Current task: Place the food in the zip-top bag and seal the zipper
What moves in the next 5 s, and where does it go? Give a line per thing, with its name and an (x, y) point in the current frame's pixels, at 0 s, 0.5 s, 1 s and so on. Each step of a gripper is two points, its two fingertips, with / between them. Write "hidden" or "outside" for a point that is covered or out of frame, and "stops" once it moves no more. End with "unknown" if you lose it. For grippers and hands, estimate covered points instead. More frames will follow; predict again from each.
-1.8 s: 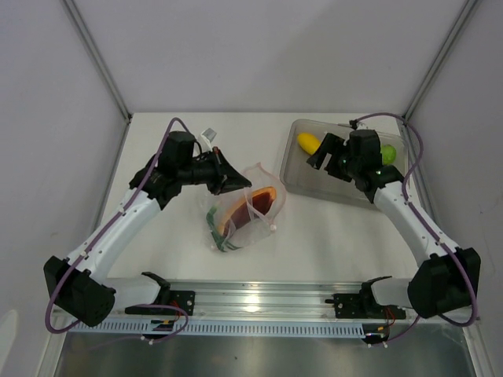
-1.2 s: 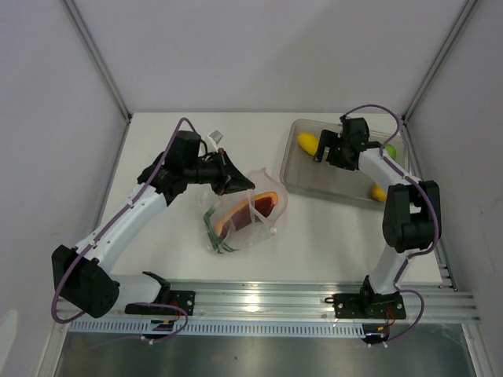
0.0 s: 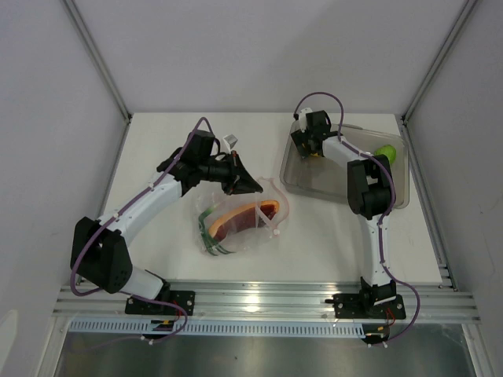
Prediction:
clear zip-top bag: (240, 216) (240, 216) (240, 217) (239, 218) (237, 219) (238, 222) (240, 224) (240, 225) (238, 225) stops
yellow mango: (311, 146) (313, 150) (317, 158) (300, 184) (286, 214) (277, 222) (264, 215) (241, 227) (214, 239) (210, 240) (210, 240)
green scallions: (210, 236) (210, 236) (210, 237) (209, 238) (207, 238) (208, 240) (210, 242) (208, 243) (205, 244) stops
robot's left gripper: (262, 190)/(262, 190) (263, 189)/(263, 189) (259, 191)/(259, 191) (259, 191)/(259, 191) (256, 195)/(256, 195) (254, 198)/(254, 198) (253, 202)/(253, 202) stops
robot's right gripper: (305, 152)/(322, 143) (306, 153)/(319, 147) (313, 157)/(328, 155) (289, 195)/(303, 190) (283, 224)/(294, 217) (273, 230)/(284, 224) (257, 221)/(268, 216) (248, 221)/(263, 213) (269, 209)/(287, 203) (335, 171)/(355, 181) (369, 177)/(388, 194)

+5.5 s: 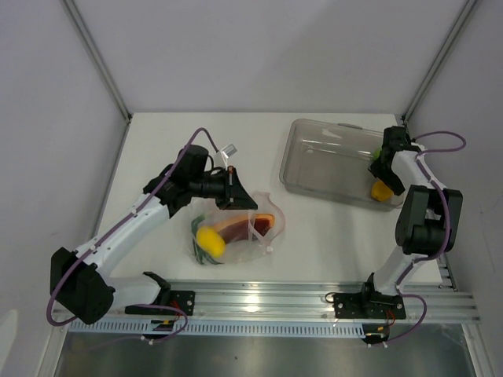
clear zip-top bag: (236, 228) (236, 228) (235, 228) (234, 230) (233, 233) (230, 235) stops
yellow mango: (210, 241) (210, 241) (209, 241) (208, 242) (205, 243) (203, 244) stops
orange lemon-shaped fruit: (383, 189) (382, 189) (378, 188) (362, 188) (328, 196) (291, 229) (270, 238) (256, 236) (250, 234) (224, 251) (224, 251)
red and orange meat slab: (240, 228) (240, 228) (239, 229) (238, 231) (236, 233) (233, 234) stops
robot's left gripper: (257, 207)/(257, 207) (258, 207)/(258, 207) (258, 207)/(258, 207) (256, 210)/(256, 210) (252, 213)/(252, 213) (250, 215)/(250, 215) (247, 217)/(247, 217) stops
robot's right gripper: (379, 178)/(397, 193) (378, 182)/(394, 196) (377, 181)/(389, 192) (359, 179)/(374, 188) (325, 182)/(343, 187) (284, 228)/(299, 224) (264, 239)/(277, 232) (248, 236)/(260, 229) (243, 233)/(260, 224) (250, 228)/(270, 219) (295, 202)/(318, 202)

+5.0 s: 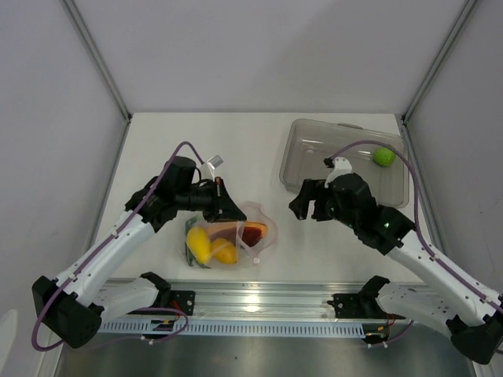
green round fruit: (384, 156) (384, 156) hidden hidden (384, 156) (383, 156) (356, 160) (309, 167) (278, 219) (260, 246) (243, 242)
robot's left gripper: (246, 218)/(246, 218) (246, 218)/(246, 218) (253, 213)/(253, 213) (257, 209)/(257, 209) (260, 212)/(260, 212) (260, 211)/(260, 211) (258, 212)/(258, 212) (251, 217)/(251, 217) (244, 221)/(244, 221) (242, 221)/(242, 221) (238, 222)/(238, 222)
robot's right gripper: (291, 205)/(314, 203) (354, 174)/(375, 189) (377, 157)/(392, 176) (377, 145)/(393, 162) (381, 144)/(395, 161) (382, 149)/(393, 162) (370, 148)/(383, 161) (304, 161)/(321, 167) (270, 226)/(285, 220) (253, 252)/(268, 241) (243, 240)/(258, 229)

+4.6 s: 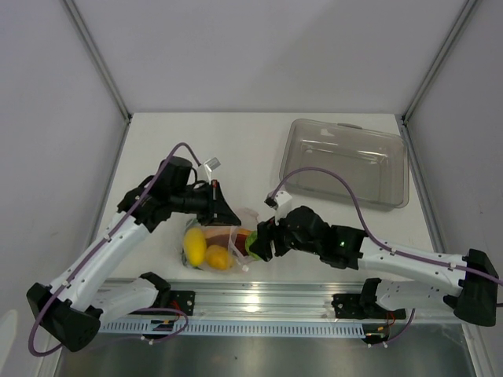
clear zip-top bag: (222, 240) (223, 240) (224, 239) (225, 238) (230, 235) (231, 234) (230, 233) (231, 229) (235, 224) (233, 227) (235, 223)
yellow mango: (195, 246) (196, 248) (197, 251) (199, 252) (201, 251) (203, 251) (204, 251) (214, 255) (229, 261) (229, 263) (233, 260)
orange lemon-shaped fruit: (218, 258) (221, 258) (224, 258) (225, 257) (228, 256) (230, 255) (232, 253) (236, 250) stops
green round fruit: (257, 245) (238, 241) (218, 237) (207, 230) (208, 228) (209, 228) (209, 228) (216, 230) (226, 235) stops
red and orange meat slab: (226, 239) (228, 238) (230, 237) (232, 236) (236, 234) (237, 232) (237, 230) (238, 222) (239, 211) (237, 215) (234, 215)
green scallions: (189, 248) (191, 250) (193, 253) (195, 254) (196, 253) (198, 253) (198, 254) (212, 256) (233, 261) (232, 262) (237, 259)
robot's left gripper: (240, 222)/(240, 222) (238, 222)/(238, 222) (236, 222)/(236, 222) (236, 220)/(236, 220) (240, 214)/(240, 214) (241, 212)/(241, 212) (241, 211)/(241, 211) (238, 204)/(238, 204) (213, 205)/(221, 203) (211, 192)/(222, 188) (213, 179)/(213, 179)
robot's right gripper: (251, 247)/(266, 236) (241, 239)/(256, 228) (235, 234)/(256, 220) (245, 237)/(267, 222) (257, 249)/(275, 236) (249, 257)/(265, 247) (254, 246)/(257, 244) (250, 229)/(251, 228) (258, 218)/(259, 217) (257, 233)/(257, 232) (263, 227)/(264, 226)

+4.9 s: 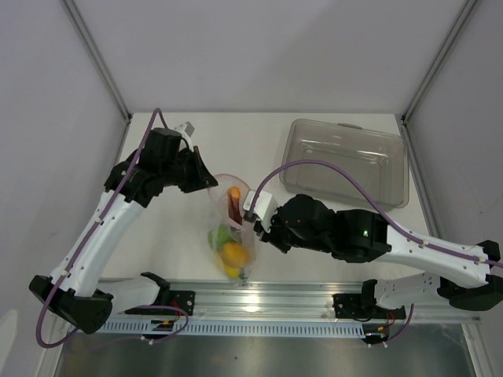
clear zip-top bag: (233, 225) (243, 215) (244, 217) (245, 217) (248, 218) (249, 220) (249, 221) (249, 223) stops
yellow mango: (229, 263) (254, 244) (255, 244) (256, 245) stops
orange lemon-shaped fruit: (234, 254) (261, 232) stops
green round fruit: (221, 237) (234, 233) (235, 236) stops
green scallions: (233, 262) (253, 241) (255, 241) stops
robot's left gripper: (216, 182)/(216, 182) (200, 195)/(200, 195) (190, 207)/(201, 207) (204, 177)/(220, 195) (251, 175)/(261, 207) (269, 180)/(272, 214) (279, 190)/(279, 221) (274, 195)/(275, 212) (269, 204)/(269, 206) (266, 207)/(266, 207) (266, 209)/(266, 209)
robot's right gripper: (259, 231)/(259, 230) (279, 205)/(279, 204) (278, 205)/(279, 204) (281, 208)/(282, 207) (281, 209)/(281, 208) (281, 209)/(282, 208) (281, 211)/(282, 210) (282, 209)/(283, 208) (281, 205)/(285, 200) (281, 210)/(303, 191) (292, 210)/(297, 203)

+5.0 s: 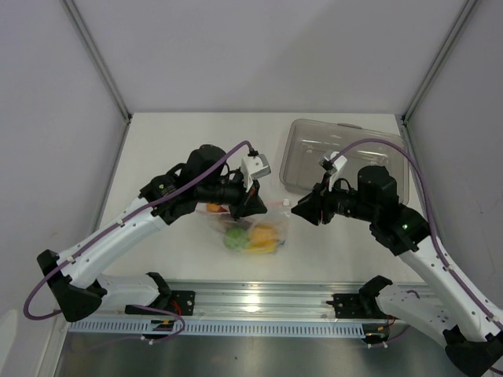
robot's left gripper: (266, 209)/(266, 209) (266, 210)/(266, 210) (266, 210)/(266, 210) (264, 212)/(264, 212) (264, 208)/(267, 216) (279, 198)/(281, 206) (282, 203)/(284, 208) (281, 200)/(284, 211) (280, 192)/(284, 203) (281, 201)/(282, 206) (281, 204)/(282, 209)
robot's right gripper: (292, 210)/(297, 203) (283, 214)/(287, 208) (282, 211)/(283, 209) (283, 206)/(283, 206) (282, 206)/(282, 206) (281, 208)/(281, 208) stops

